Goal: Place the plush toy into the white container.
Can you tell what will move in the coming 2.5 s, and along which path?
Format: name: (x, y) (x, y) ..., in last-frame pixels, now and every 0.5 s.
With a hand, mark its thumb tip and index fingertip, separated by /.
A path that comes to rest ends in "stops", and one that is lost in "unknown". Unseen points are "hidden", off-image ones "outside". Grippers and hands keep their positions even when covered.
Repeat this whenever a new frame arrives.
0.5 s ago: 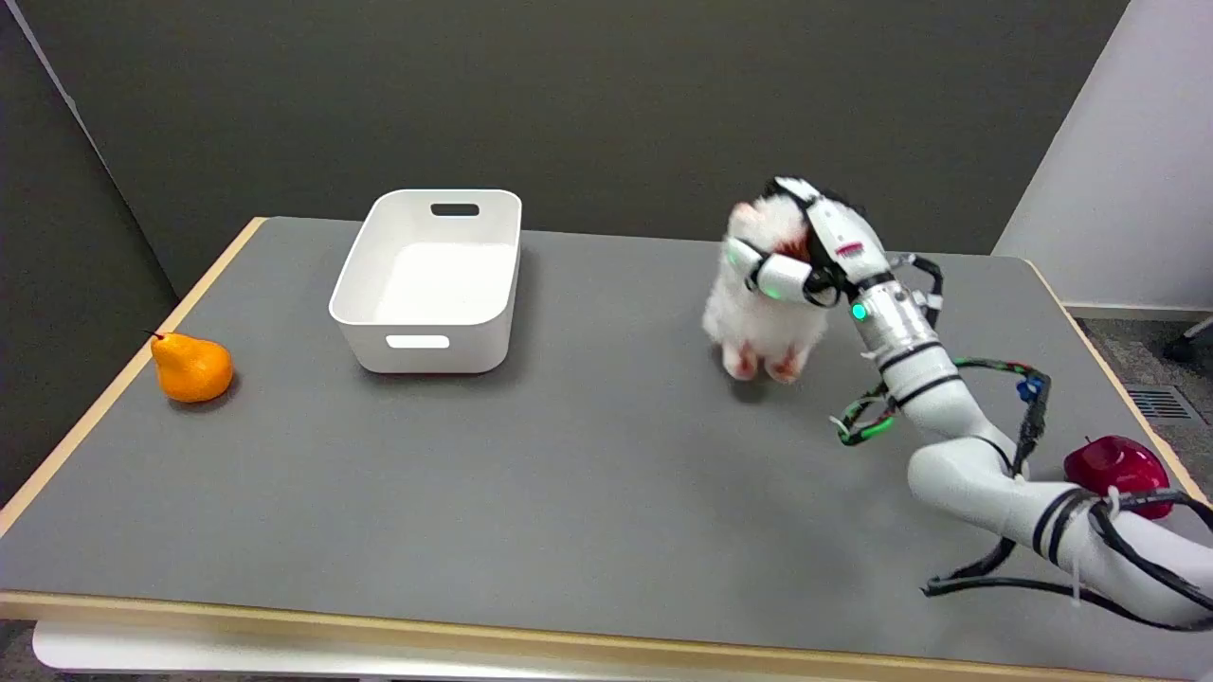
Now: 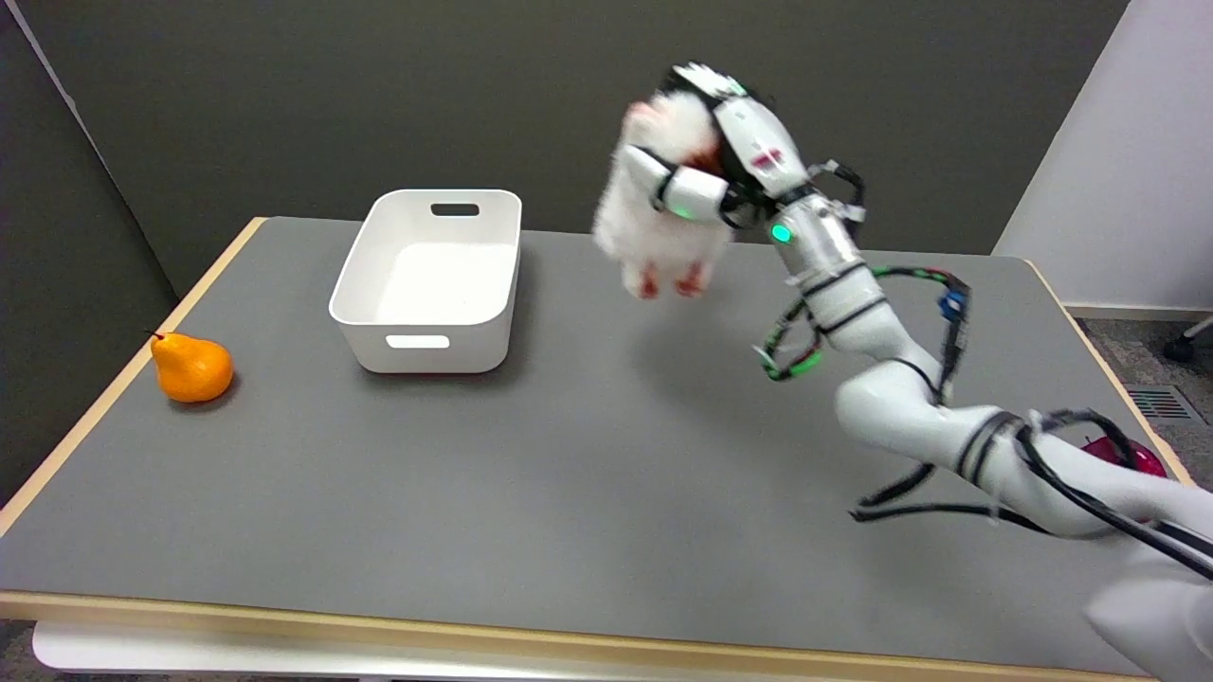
white and brown plush toy: (665, 195) (504, 167) (464, 231) (450, 252) (442, 258) (432, 267)
white five-fingered robot hand: (627, 153)/(663, 89) (442, 131)/(472, 53) (399, 193)/(414, 128) (392, 228)/(400, 140) (392, 224)/(405, 109) (387, 207)/(407, 78)

